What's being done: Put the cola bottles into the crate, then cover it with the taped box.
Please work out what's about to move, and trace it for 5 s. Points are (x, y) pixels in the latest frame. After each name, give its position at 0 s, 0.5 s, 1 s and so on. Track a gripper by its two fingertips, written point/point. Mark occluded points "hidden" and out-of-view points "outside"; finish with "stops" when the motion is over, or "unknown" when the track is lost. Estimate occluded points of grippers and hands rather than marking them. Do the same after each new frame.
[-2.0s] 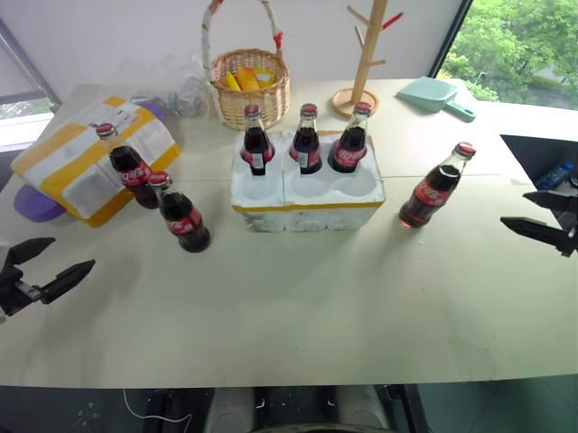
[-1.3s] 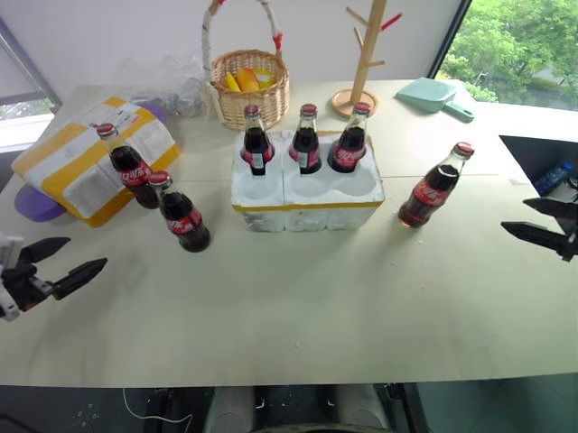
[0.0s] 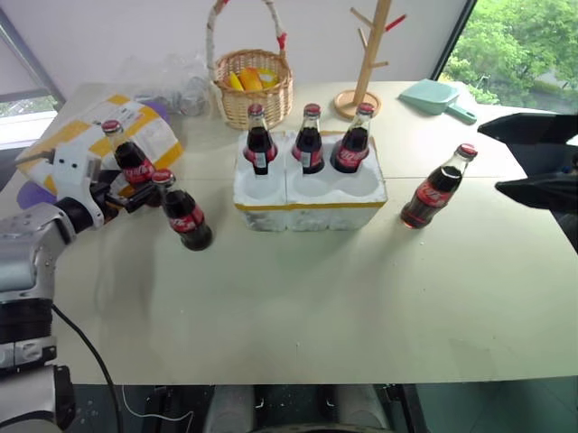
glass cola bottle: (132, 168) (132, 168) (137, 164) (133, 155) (176, 32) (331, 60) (342, 121) (340, 141) (330, 145) (325, 148) (312, 158)
left gripper: (124, 170)/(158, 187) (127, 162)/(160, 178) (135, 162)/(162, 177) (135, 156)/(160, 169) (180, 24)/(203, 42) (336, 63)/(359, 89) (339, 128)/(359, 147) (335, 147)/(353, 165) (319, 157)/(338, 175) (313, 157)/(334, 176) (305, 140)/(333, 163)
right gripper: (477, 129)/(494, 186) (479, 132)/(490, 186) (480, 133)/(488, 184) (476, 138)/(481, 189) (470, 147)/(472, 196) (464, 156)/(463, 204) (463, 159)/(457, 207) (462, 160)/(454, 207) (461, 158)/(451, 204) stops

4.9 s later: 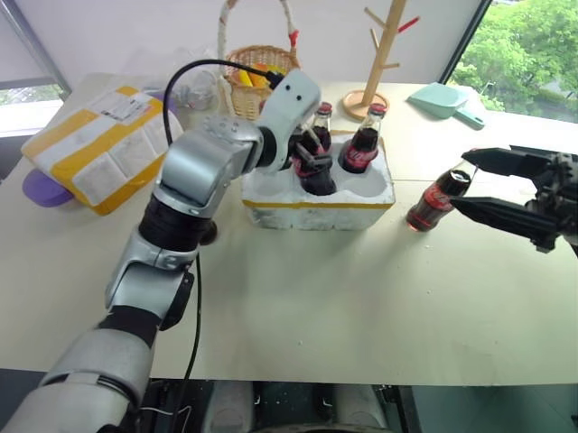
glass cola bottle: (310, 155) (321, 169) stops
glass cola bottle: (186, 209) (186, 209) (186, 209) (186, 209) (186, 205) (185, 201) (183, 167) (242, 137) (261, 146) (264, 166) (264, 170)
left gripper: (303, 138)/(331, 161) (315, 148)/(344, 171) (230, 166)/(255, 197) (145, 185)/(165, 222) (162, 191)/(183, 221) (177, 191)/(198, 216) (191, 168)/(212, 188) (249, 139)/(267, 163) (265, 147)/(282, 174) (248, 154)/(263, 184) (187, 119)/(199, 163)
right gripper: (461, 155)/(448, 200) (459, 158)/(447, 203) (453, 166)/(443, 207) (448, 173)/(439, 212) (447, 174)/(439, 216) (446, 175)/(440, 219) (443, 170)/(439, 218) (441, 172)/(433, 216) (436, 174)/(426, 218) (432, 175)/(422, 220) (437, 172)/(429, 218)

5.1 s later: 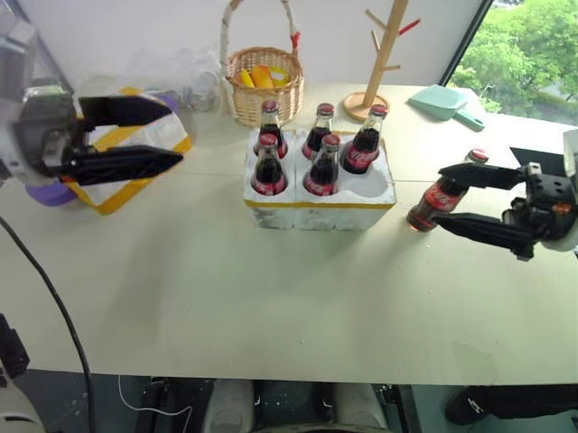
glass cola bottle: (439, 190) (439, 190) (439, 190) (439, 190) (439, 190) (419, 172) (393, 150) (377, 155) (364, 164) stops
left gripper: (172, 110)/(184, 157) (223, 151)/(235, 192) (239, 159)/(251, 201) (241, 157)/(253, 200) (243, 156)/(256, 199) (241, 156)/(255, 199) (240, 156)/(254, 199) (196, 165)/(217, 200) (124, 179)/(157, 202) (58, 187)/(92, 209) (53, 181)/(83, 211)
right gripper: (438, 171)/(431, 217) (501, 199)/(475, 221) (499, 201)/(468, 213) (467, 190)/(441, 200) (435, 180)/(415, 188) (412, 164)/(390, 174) (384, 145)/(362, 159) (389, 148)/(368, 170) (415, 153)/(394, 185) (432, 152)/(420, 197) (421, 152)/(418, 210)

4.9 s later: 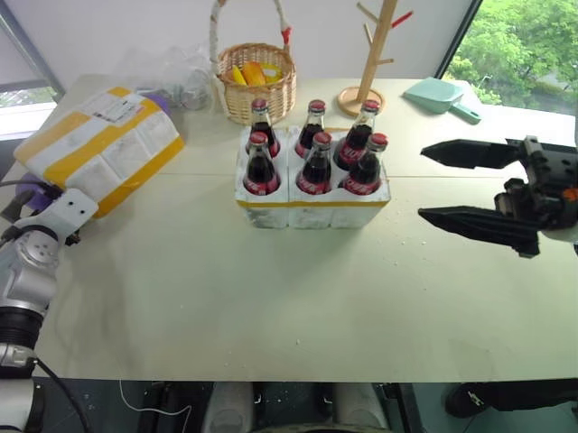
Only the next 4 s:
white foam box with yellow tape: (100, 154) (113, 130) (125, 106) (184, 51) (271, 69) (327, 99) (327, 129) (324, 141) (320, 142)
left gripper: (52, 187)/(83, 216) (55, 159)/(81, 187) (58, 131)/(79, 158) (102, 77)/(116, 102) (179, 78)/(185, 103) (232, 83)/(231, 109) (231, 90)/(231, 135) (195, 118)/(197, 168) (158, 135)/(168, 175)
right gripper: (420, 152)/(417, 211) (427, 151)/(422, 208) (435, 150)/(427, 205) (435, 149)/(425, 202) (430, 147)/(416, 198) (427, 146)/(410, 195) (426, 149)/(410, 198) (434, 160)/(419, 206) (442, 168)/(427, 211)

